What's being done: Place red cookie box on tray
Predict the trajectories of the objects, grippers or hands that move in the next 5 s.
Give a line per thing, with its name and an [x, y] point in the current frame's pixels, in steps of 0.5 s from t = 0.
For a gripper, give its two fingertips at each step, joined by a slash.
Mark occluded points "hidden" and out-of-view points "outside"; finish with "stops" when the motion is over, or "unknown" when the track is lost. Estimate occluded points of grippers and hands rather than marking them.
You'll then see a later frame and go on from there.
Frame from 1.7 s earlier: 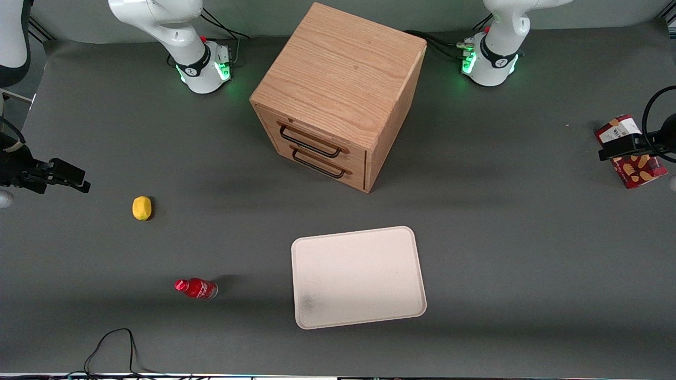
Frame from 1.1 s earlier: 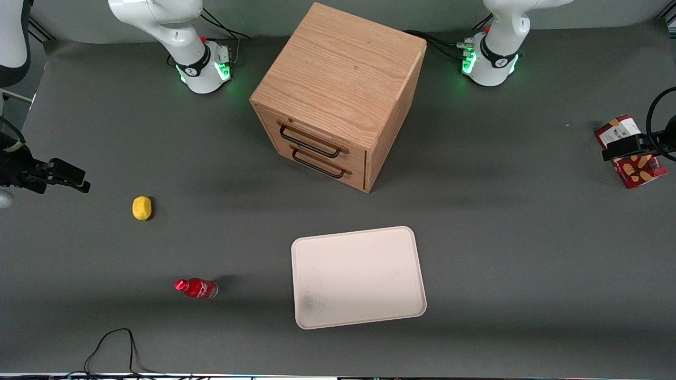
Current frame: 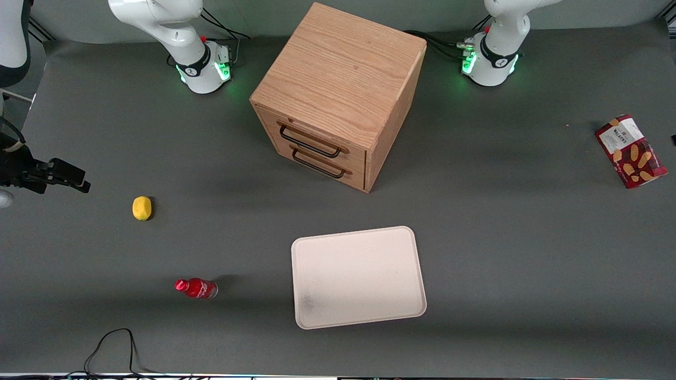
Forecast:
red cookie box: [631, 151] [631, 151] [631, 151] [631, 151] [631, 151] [631, 151] [631, 151] [634, 150] [648, 148] [660, 143] [664, 140]
gripper: [674, 141]/outside outside outside [664, 137]/outside [639, 151]/[665, 141] [626, 158]/[650, 148] [628, 157]/[641, 152] [633, 155]/[635, 155] [652, 152]/[653, 152] outside outside

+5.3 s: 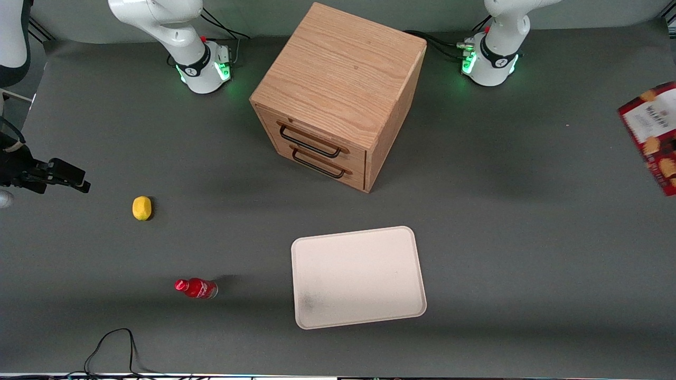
red cookie box: [665, 138] [562, 183] [466, 229] [426, 246] [408, 256] [407, 260] [406, 265] stops
gripper: [674, 146]/outside [564, 189]/[566, 189] [470, 235]/[471, 235] [421, 255]/[422, 255] [409, 260]/[411, 260] [408, 265]/[409, 265] [405, 271]/[410, 270] [394, 272]/[421, 270] [404, 275]/[434, 272] [436, 251]/[470, 247] [528, 206]/[566, 204]

